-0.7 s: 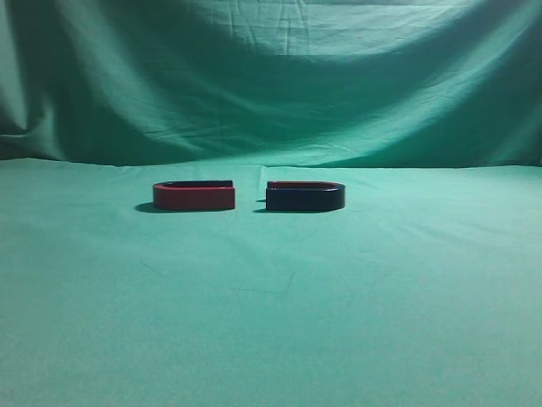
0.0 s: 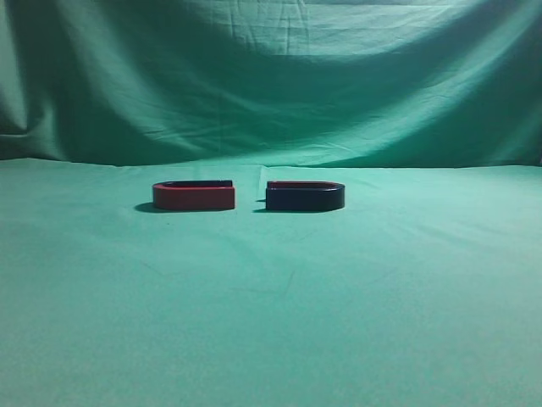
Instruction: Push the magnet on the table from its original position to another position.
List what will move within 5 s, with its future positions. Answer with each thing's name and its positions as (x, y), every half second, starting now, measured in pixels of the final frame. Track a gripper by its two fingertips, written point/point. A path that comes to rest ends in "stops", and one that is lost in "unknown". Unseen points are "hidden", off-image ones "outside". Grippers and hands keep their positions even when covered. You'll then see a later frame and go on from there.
red and blue horseshoe magnet: (305, 196) (305, 196) (305, 196) (305, 196) (305, 196) (305, 196) (305, 196) (288, 195) (280, 195) stops
robot's right gripper: outside outside outside outside (522, 9)/(522, 9) (393, 153)/(393, 153) (362, 196)/(362, 196) (345, 201)/(345, 201) (325, 190)/(325, 190) (319, 181)/(319, 181) (343, 53)/(343, 53)

